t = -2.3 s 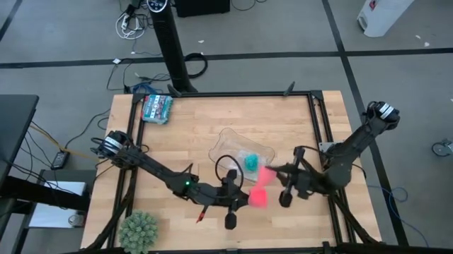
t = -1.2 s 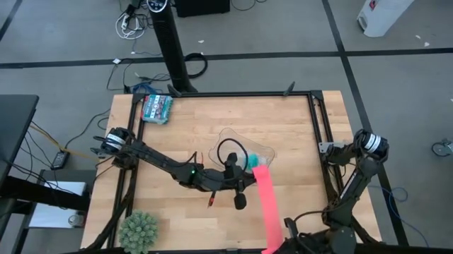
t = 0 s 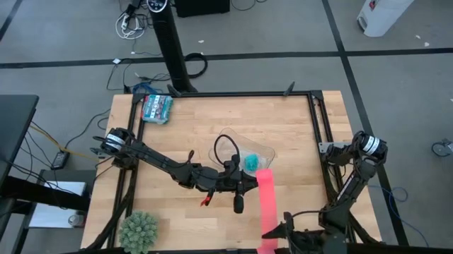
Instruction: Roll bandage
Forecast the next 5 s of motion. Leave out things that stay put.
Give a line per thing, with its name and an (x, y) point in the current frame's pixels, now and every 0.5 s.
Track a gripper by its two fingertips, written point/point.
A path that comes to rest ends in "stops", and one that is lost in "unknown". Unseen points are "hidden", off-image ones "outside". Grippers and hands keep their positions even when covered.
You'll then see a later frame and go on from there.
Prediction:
pink bandage: (268, 209) (269, 209) (269, 206) (265, 206) (264, 191) (263, 189) (262, 196) (263, 191) (264, 192) (262, 197) (262, 198)
robot's left gripper: (263, 181)/(263, 182) (263, 182)/(263, 184) (263, 182)/(263, 183) (263, 182)/(264, 183) (263, 183)/(264, 184) (263, 191)/(263, 193) (263, 192)/(263, 194) (263, 192)/(263, 194) (263, 192)/(263, 194) (259, 204)/(259, 205) (260, 212)/(260, 214)
robot's right gripper: (264, 253)/(262, 238) (274, 239)/(276, 228) (276, 228)/(280, 217) (275, 231)/(279, 222) (280, 230)/(283, 222) (275, 217)/(278, 209) (267, 207)/(269, 199) (259, 208)/(259, 199) (257, 195)/(257, 195) (261, 188)/(261, 188) (261, 178)/(261, 178)

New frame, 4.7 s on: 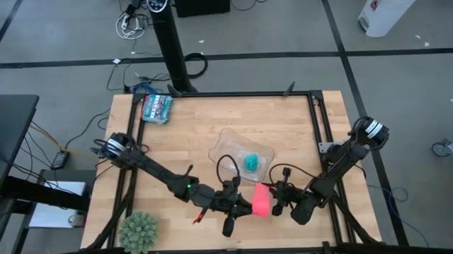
pink bandage: (260, 200) (263, 197) (263, 192) (265, 202) (268, 203) (270, 207) (268, 209) (269, 209) (268, 198) (269, 202) (268, 206)
robot's left gripper: (258, 210)/(258, 211) (260, 213)/(260, 215) (260, 212)/(260, 213) (261, 208)/(261, 209) (264, 201)/(264, 202) (266, 197)/(267, 199) (267, 198)/(267, 200) (267, 198)/(267, 199) (267, 197)/(267, 198) (267, 199)/(267, 201) (266, 204)/(266, 205)
robot's right gripper: (262, 184)/(262, 184) (262, 173)/(262, 173) (265, 168)/(265, 168) (271, 193)/(271, 193) (272, 216)/(272, 216) (271, 227)/(271, 226) (270, 232)/(266, 220) (272, 231)/(269, 216) (270, 235)/(268, 222) (282, 225)/(283, 213) (281, 215)/(282, 203)

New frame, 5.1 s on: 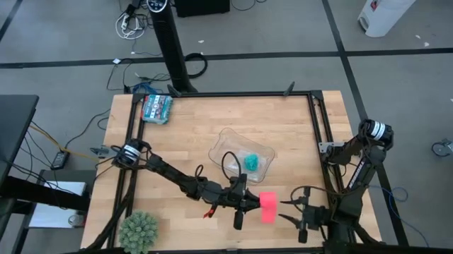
pink bandage: (268, 207) (268, 201) (268, 198) (269, 201) (269, 197) (267, 199) (265, 204) (262, 206) stops
robot's left gripper: (266, 204)/(266, 205) (266, 204)/(266, 205) (266, 198)/(266, 200) (266, 189)/(266, 190) (267, 192)/(267, 194) (265, 205)/(265, 207) (263, 210)/(263, 211) stops
robot's right gripper: (279, 214)/(280, 203) (274, 210)/(275, 201) (268, 210)/(268, 209) (272, 230)/(272, 230) (263, 210)/(263, 209) (258, 199)/(258, 199) (259, 199)/(259, 199) (260, 198)/(260, 198) (263, 200)/(263, 200) stops

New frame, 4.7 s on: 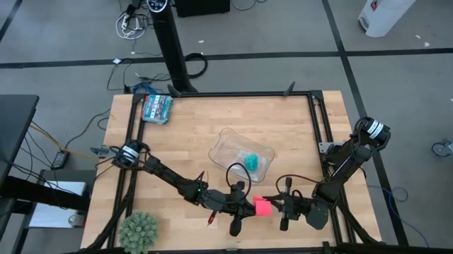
robot's right gripper: (263, 199)/(263, 199) (263, 199)/(263, 199) (264, 203)/(265, 202) (270, 208)/(272, 198) (276, 225)/(274, 216) (276, 217)/(276, 210) (265, 216)/(265, 209) (266, 216)/(267, 209) (268, 218)/(268, 209) (263, 215)/(263, 206) (261, 214)/(262, 210)

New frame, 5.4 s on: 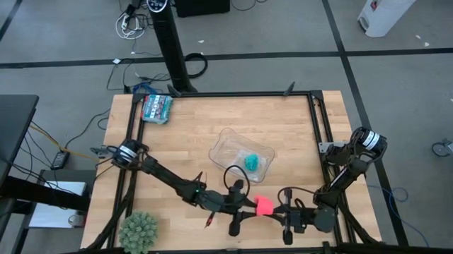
pink bandage: (264, 205) (271, 216) (270, 219) (266, 220) (264, 221) (262, 218) (259, 213) (259, 211) stops
robot's left gripper: (259, 209)/(259, 216) (252, 210)/(251, 219) (254, 210)/(254, 220) (254, 205)/(255, 214) (255, 206)/(255, 207) (258, 206)/(258, 206) (258, 208)/(258, 209) (258, 211)/(258, 213) stops
robot's right gripper: (263, 213)/(263, 212) (272, 224)/(272, 224) (270, 229)/(270, 229) (266, 229)/(266, 229) (266, 232)/(266, 232) (262, 228)/(262, 228) (258, 219)/(258, 218) stops

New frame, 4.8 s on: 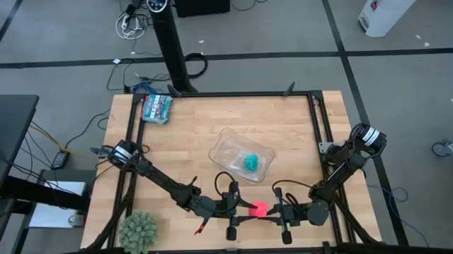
pink bandage: (258, 210) (258, 210) (258, 210) (261, 211) (263, 213) (265, 208) (267, 195) (268, 193) (270, 191) (274, 188) (277, 187)
robot's left gripper: (257, 208)/(257, 217) (257, 207)/(257, 216) (257, 207)/(257, 216) (257, 203)/(257, 212) (249, 200)/(250, 212) (247, 200)/(248, 212) (247, 198)/(248, 209) (246, 190)/(248, 201) (252, 191)/(254, 202) (257, 192)/(259, 202) (257, 191)/(259, 202)
robot's right gripper: (258, 217)/(257, 217) (258, 217)/(258, 217) (258, 217)/(257, 217) (261, 220)/(261, 220) (263, 220)/(263, 220) (264, 210)/(264, 210) (264, 202)/(264, 202) (272, 199)/(272, 198) (272, 196)/(272, 189) (277, 196)/(276, 188) (281, 193)/(281, 184)

